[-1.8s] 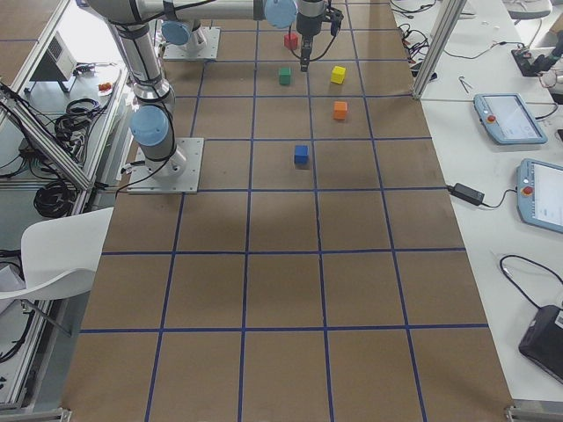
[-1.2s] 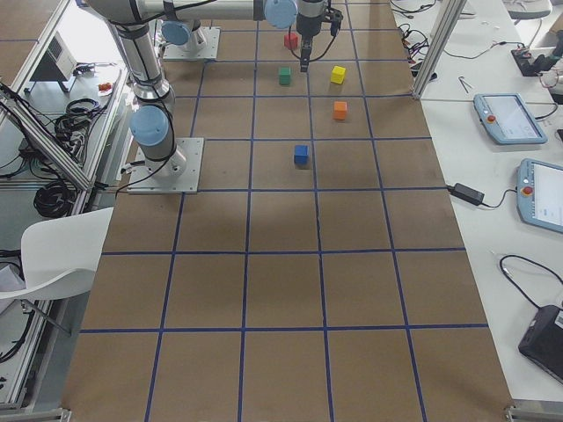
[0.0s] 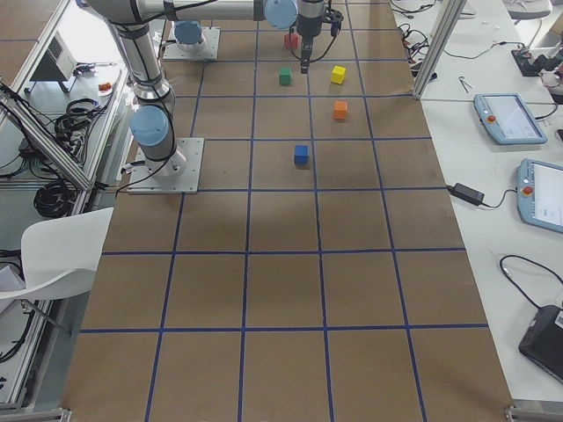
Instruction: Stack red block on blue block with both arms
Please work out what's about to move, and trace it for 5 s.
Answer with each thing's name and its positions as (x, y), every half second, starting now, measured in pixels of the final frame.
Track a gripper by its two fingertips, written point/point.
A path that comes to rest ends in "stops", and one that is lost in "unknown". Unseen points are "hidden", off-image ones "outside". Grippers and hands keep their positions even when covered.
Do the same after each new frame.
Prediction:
red block: (291, 40) (292, 39) (293, 38) (294, 37) hidden hidden hidden (295, 98) stops
left gripper: (294, 43)/(294, 37) (295, 42)/(295, 36) (296, 41)/(296, 35) (297, 40)/(297, 34) (301, 45)/(301, 39) (304, 53)/(304, 46) (302, 73)/(301, 66) (299, 94)/(298, 87) (300, 83)/(300, 76) outside outside
right gripper: (304, 74)/(304, 66) (303, 74)/(303, 67) (303, 75)/(303, 67) (302, 76)/(302, 68) (303, 77)/(303, 69) (304, 77)/(304, 69) (304, 77)/(304, 69) (304, 77)/(304, 69) (304, 75)/(304, 67) (303, 78)/(303, 71) (301, 85)/(301, 77)

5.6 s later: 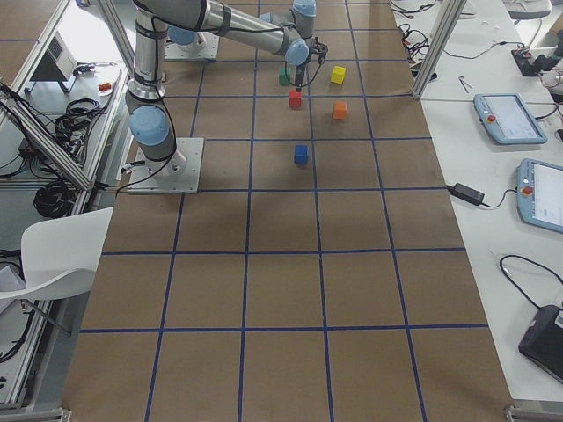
red block: (295, 98) (296, 99) (298, 100) (300, 106) (303, 125) (305, 138) (303, 141) stops
right gripper: (298, 91)/(298, 84) (300, 96)/(300, 89) (302, 100)/(302, 93) (305, 109)/(305, 102) (309, 128)/(308, 122) (311, 142)/(310, 135) (309, 145)/(308, 138) stops

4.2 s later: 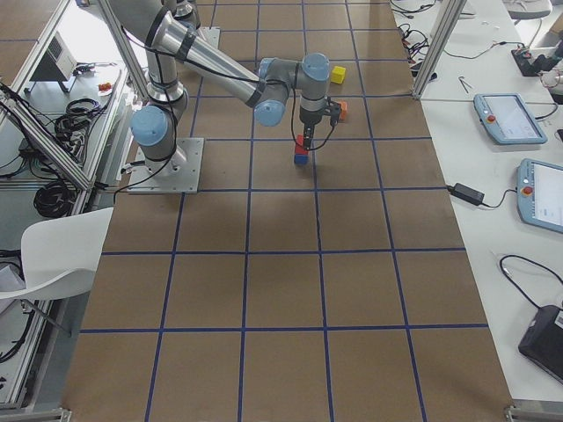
right gripper: (306, 149)/(306, 142) (307, 149)/(307, 142) (307, 149)/(307, 141) (308, 149)/(307, 141) (311, 146)/(310, 137) (314, 143)/(314, 133) (314, 125)/(314, 116) (314, 104)/(314, 95) (313, 83)/(313, 75) stops

